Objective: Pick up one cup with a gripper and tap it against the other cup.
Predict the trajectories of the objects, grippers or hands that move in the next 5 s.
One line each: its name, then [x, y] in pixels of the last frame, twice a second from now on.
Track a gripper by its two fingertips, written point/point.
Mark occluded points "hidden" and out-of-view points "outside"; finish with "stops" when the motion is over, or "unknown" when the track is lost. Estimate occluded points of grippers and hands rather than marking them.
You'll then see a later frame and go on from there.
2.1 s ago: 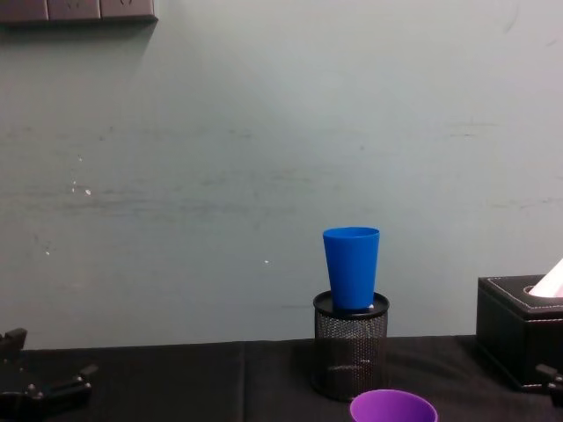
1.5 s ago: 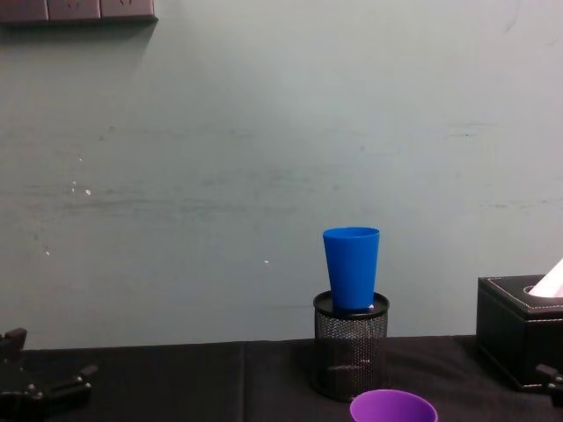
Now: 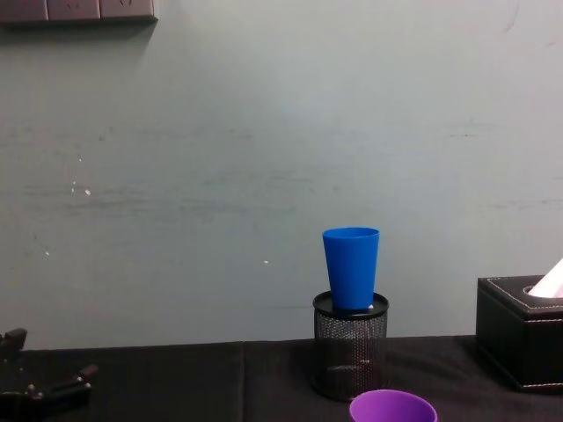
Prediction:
purple plastic cup: [393, 417] [392, 416] [390, 415] [390, 415] [391, 414] [394, 406] [402, 358] [404, 340] [404, 331] stops
robot's right gripper: outside outside/[421, 407] outside/[409, 401] outside/[401, 402] outside/[397, 405] outside/[396, 398] [364, 340]/[404, 317] [365, 307]/[403, 287] stops

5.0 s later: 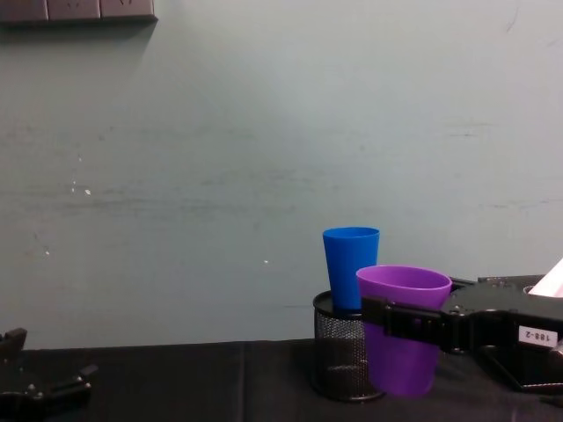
purple plastic cup: [404, 328] [404, 328] [401, 317] [375, 298] [359, 284] [359, 274] [356, 266] stops
robot's right gripper: [365, 307]/[403, 287] [365, 307]/[403, 287] [368, 307]/[406, 287] [339, 277]/[375, 263] [325, 265]/[361, 253] [331, 258]/[368, 249] [328, 247]/[364, 239] stops

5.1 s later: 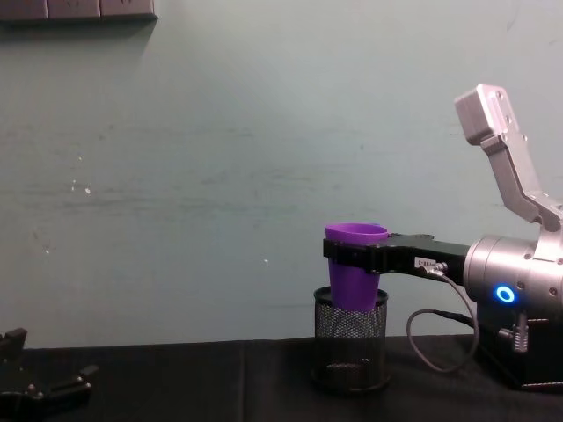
purple plastic cup: [355, 266] [355, 266] [355, 266] [355, 266] [352, 270] [352, 290] [366, 331] [384, 387] [390, 403] [391, 409] [391, 410]
robot's right gripper: [327, 247]/[364, 239] [327, 247]/[363, 239] [327, 247]/[363, 239] [327, 247]/[363, 239] [327, 247]/[364, 239] [317, 263]/[354, 252] [332, 315]/[372, 296] [347, 377]/[388, 354] [354, 407]/[395, 382] [355, 419]/[396, 394] [354, 418]/[396, 393]

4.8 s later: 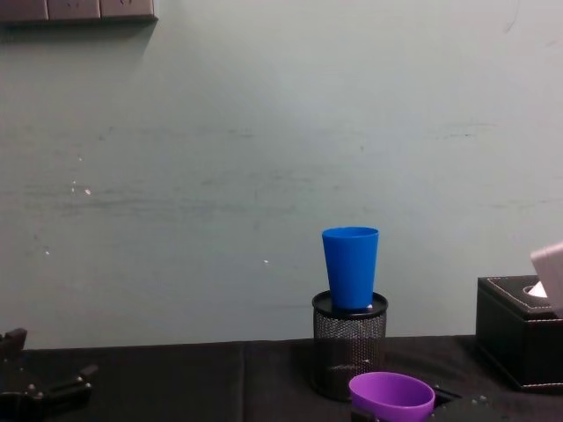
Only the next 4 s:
robot's right gripper: [355, 418]/[396, 393] outside/[403, 390] [342, 388]/[399, 355] [391, 303]/[456, 284] [451, 345]/[524, 326] [450, 353]/[521, 334] stops

